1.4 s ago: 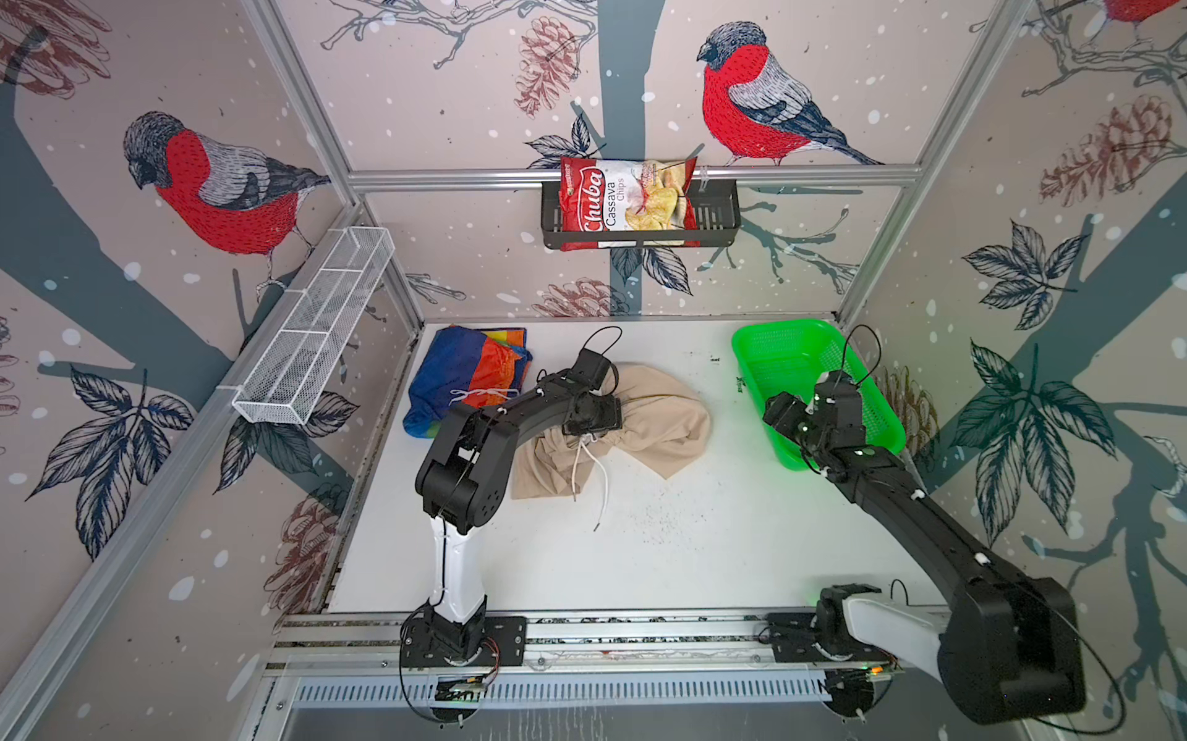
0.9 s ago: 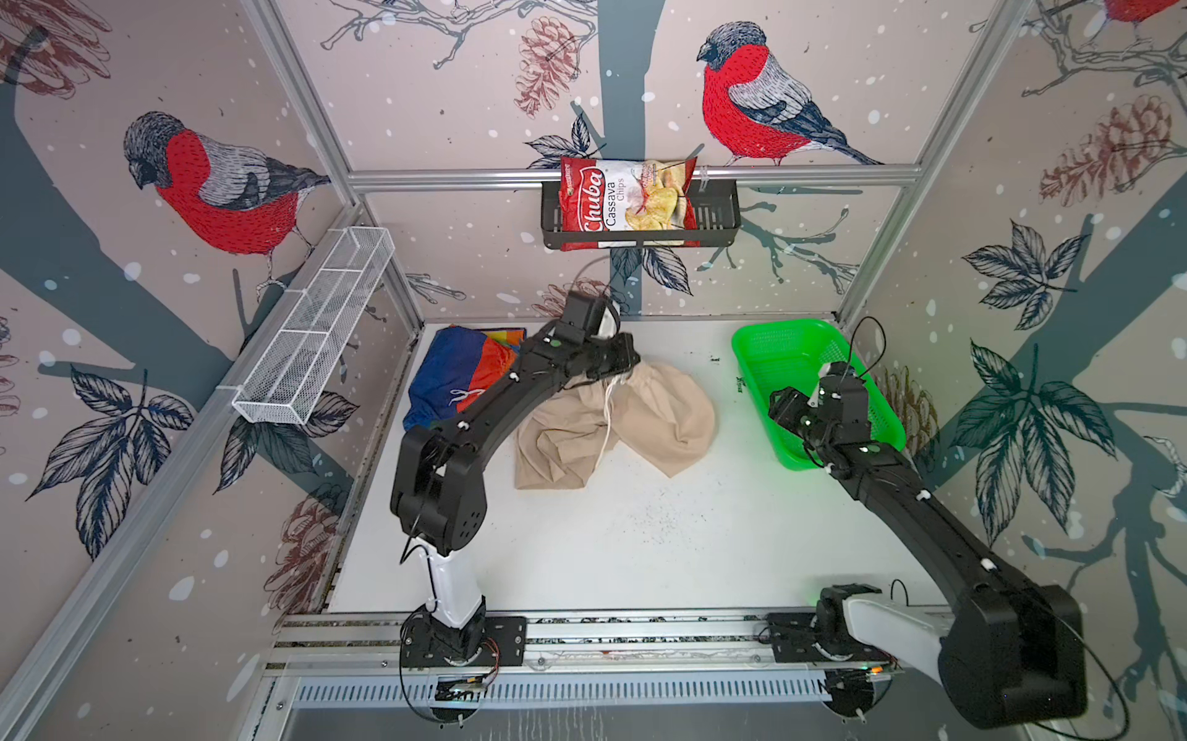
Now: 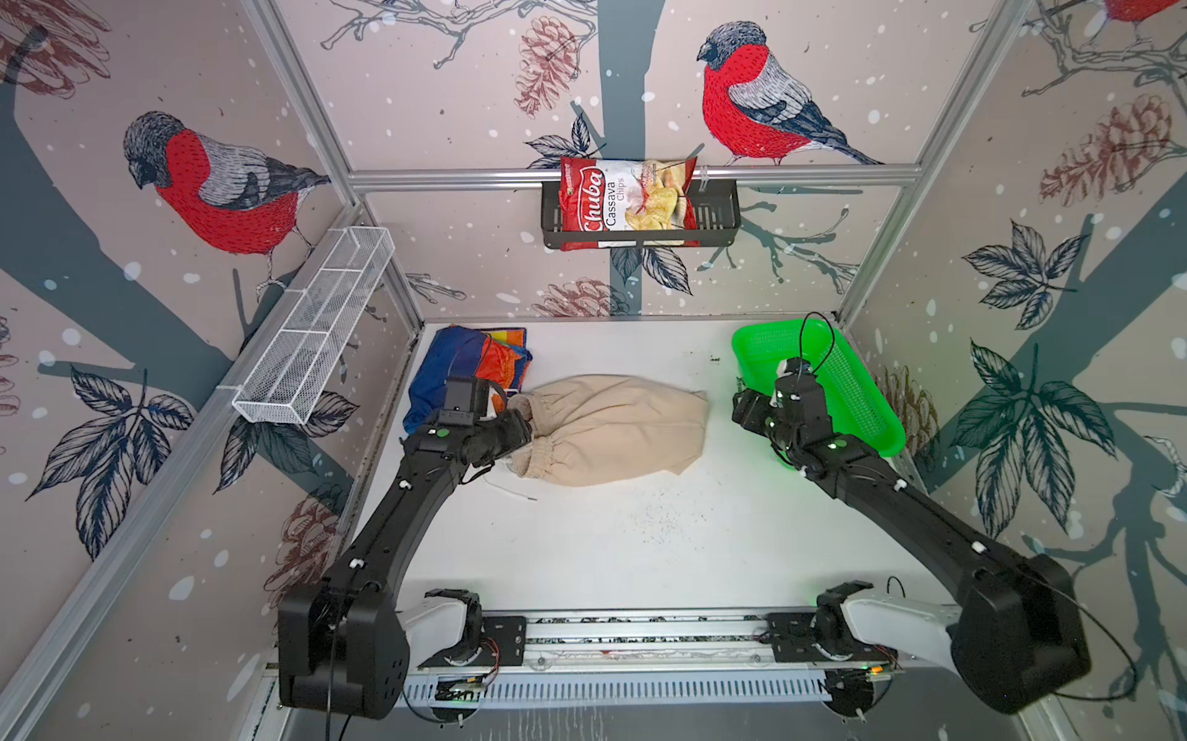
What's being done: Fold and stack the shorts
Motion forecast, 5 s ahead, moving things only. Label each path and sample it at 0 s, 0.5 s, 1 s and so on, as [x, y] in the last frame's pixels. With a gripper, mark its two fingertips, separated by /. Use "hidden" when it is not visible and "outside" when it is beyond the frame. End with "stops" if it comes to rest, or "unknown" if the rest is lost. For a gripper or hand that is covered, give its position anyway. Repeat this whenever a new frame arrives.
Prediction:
beige shorts: [610, 428] [612, 429] [614, 429] [616, 430] [617, 431] [616, 436] [614, 422] [587, 420] [580, 399] [591, 363] [619, 339]
robot's left gripper: [506, 441]/[530, 427] [526, 420]/[552, 410] [533, 453]/[560, 441] [553, 424]/[554, 423] [549, 404]/[550, 403] [546, 458]/[570, 445] [576, 396]/[577, 395] [526, 349]/[527, 349] [522, 347]/[523, 347] [529, 303]/[530, 303] [546, 247]/[546, 247]
robot's right gripper: [735, 396]/[766, 409] [724, 400]/[755, 410] [726, 405]/[758, 415] [728, 405]/[759, 416] [727, 407]/[758, 418] [727, 409]/[757, 420] [726, 407]/[758, 418] [691, 419]/[725, 422] [631, 437]/[663, 422] [679, 340]/[681, 340] [747, 275]/[748, 275]

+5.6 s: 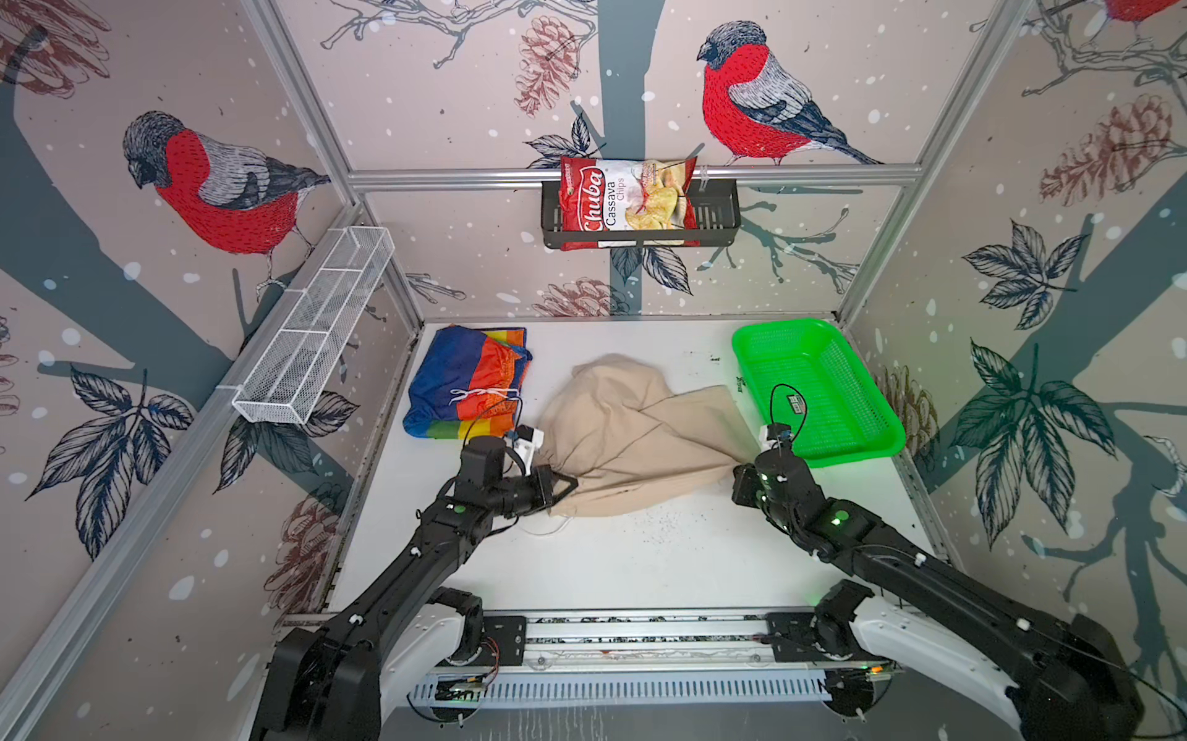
beige shorts: [634, 441] [640, 458] [643, 468] [641, 476] [641, 479] [642, 477] [643, 475] [644, 436] stops
robot's left gripper: [576, 483]/[576, 483] [576, 456]/[590, 453] [525, 453]/[553, 439] [528, 465]/[552, 452] [539, 454]/[541, 453] [532, 423]/[534, 423] [535, 421]/[536, 421] [535, 413]/[537, 412] [530, 418]/[532, 417] stops
robot's right gripper: [735, 468]/[742, 470] [748, 406]/[783, 414] [638, 412]/[666, 408] [618, 481]/[639, 473] [643, 384]/[667, 382] [655, 371]/[678, 373] [636, 382]/[636, 382] [659, 308]/[661, 307] [655, 410]/[684, 403] [692, 377]/[719, 379] [678, 376]/[696, 378]

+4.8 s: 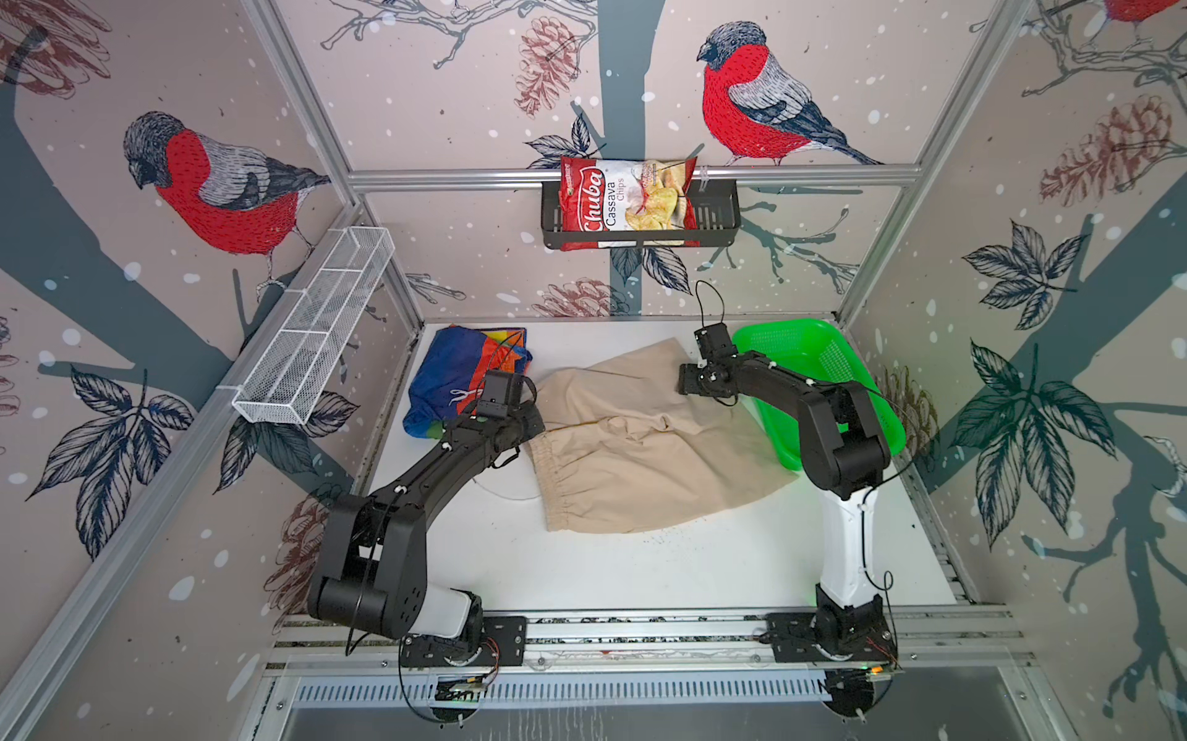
robot's left gripper: [528, 422]/[530, 422] [531, 426]/[532, 425] [531, 426]/[532, 426] [520, 419]/[543, 408] [547, 442]/[565, 435] [553, 457]/[565, 452] [557, 440]/[575, 434] [551, 462]/[564, 457] [532, 476]/[536, 474] [527, 444]/[544, 436] [517, 509]/[545, 494]
robot's right gripper: [680, 383]/[708, 386] [682, 349]/[684, 349] [707, 321]/[707, 321] [693, 324]/[719, 325] [708, 401]/[734, 404] [689, 458]/[714, 460] [689, 458]/[718, 464] [692, 387]/[699, 389] [701, 418]/[708, 420] [726, 398]/[741, 402] [756, 508]/[792, 521]

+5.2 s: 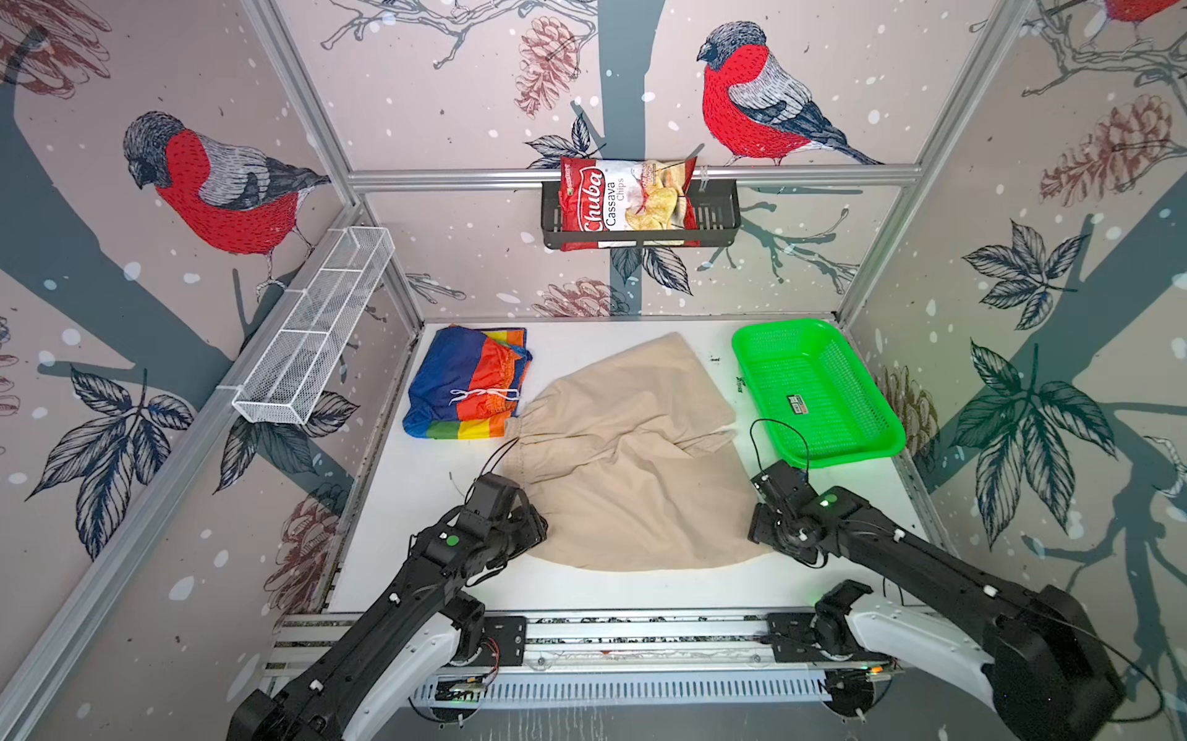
beige shorts: [634, 461] [634, 458] [638, 443] [646, 430] [654, 418] [658, 407] [644, 406] [641, 406] [640, 408] stops
robot's left gripper: [520, 540]/[546, 524] [528, 546]/[554, 531] [545, 537]/[546, 537] [548, 488]/[549, 488] [541, 452]/[541, 452] [527, 422]/[528, 421] [532, 409]/[533, 409] [519, 421]/[538, 406] [511, 408]/[533, 392] [526, 465]/[549, 451] [517, 464]/[540, 451]
robot's right gripper: [755, 531]/[790, 544] [750, 540]/[778, 549] [769, 500]/[771, 501] [804, 462]/[805, 463] [800, 381]/[802, 382] [746, 344]/[747, 344] [718, 340]/[719, 341] [698, 338]/[718, 344] [687, 349]/[708, 354] [685, 439]/[702, 441] [710, 459]/[719, 461]

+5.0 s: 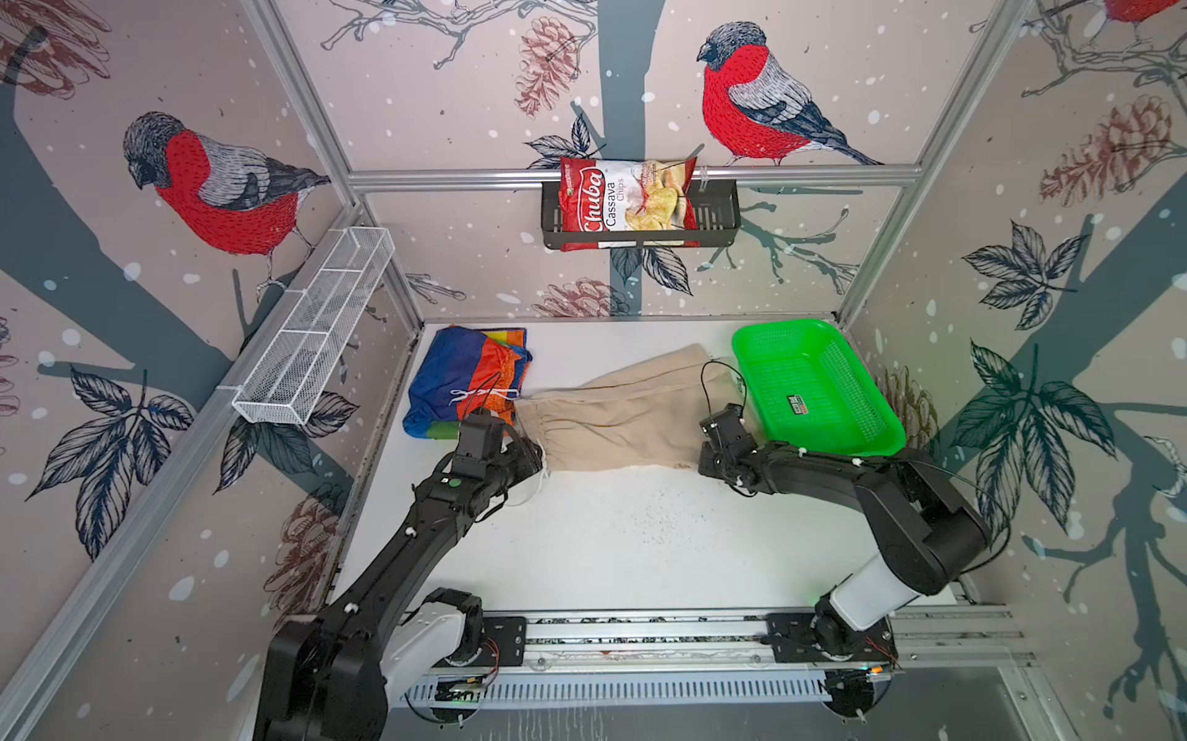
beige shorts: [642, 417] [642, 417] [643, 416] [645, 415] [647, 414] [649, 413] [646, 374] [642, 336] [712, 313] [762, 357] [679, 412]
robot's left gripper: [517, 464]/[540, 451] [521, 448]/[546, 433] [522, 428]/[540, 419] [505, 403]/[534, 390] [514, 406]/[538, 395] [530, 395]/[531, 394] [517, 380]/[518, 380] [509, 320]/[510, 320] [517, 236]/[518, 236] [530, 224]/[531, 224] [529, 329]/[530, 328]
robot's right gripper: [710, 459]/[719, 461] [708, 457]/[717, 459] [703, 444]/[713, 446] [705, 374]/[725, 380] [696, 367]/[713, 373] [701, 361]/[702, 361] [712, 328]/[713, 328] [768, 256]/[769, 257] [944, 205]/[945, 206] [1066, 190]/[1066, 191] [792, 267]/[793, 268]

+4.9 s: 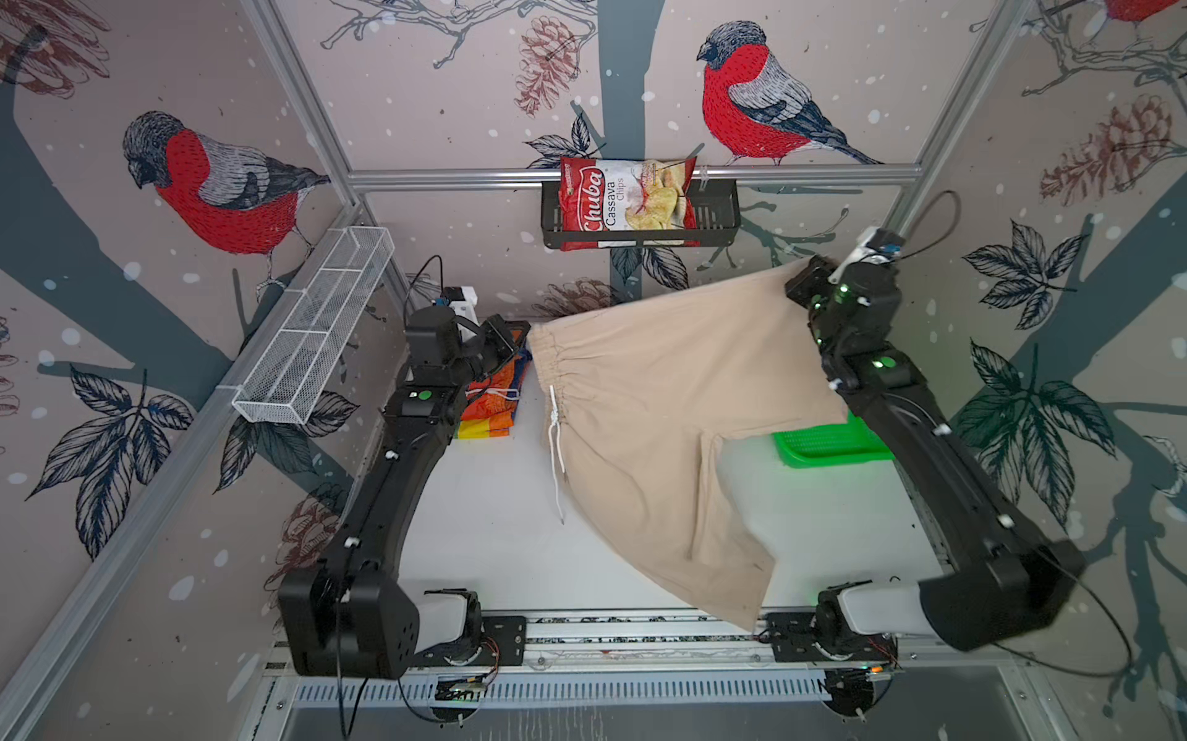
beige shorts: [681, 413] [674, 409] [671, 408] [670, 408] [657, 412] [647, 419] [651, 424] stops
robot's left gripper: [528, 324]/[529, 323] [530, 308]/[530, 308] [586, 335]/[606, 327] [589, 360]/[613, 359] [563, 374]/[575, 372] [541, 394]/[551, 391] [539, 412]/[553, 408] [543, 417]/[556, 414] [543, 415]/[557, 411] [544, 414]/[557, 411] [545, 404]/[572, 398]
robot's right gripper: [816, 257]/[817, 258] [731, 258]/[732, 259] [712, 269]/[713, 269] [715, 279]/[716, 279] [691, 278]/[692, 278] [697, 273]/[709, 279] [696, 327]/[716, 332] [691, 352]/[700, 354] [723, 375]/[729, 377] [733, 366]/[744, 369] [689, 446]/[712, 446]

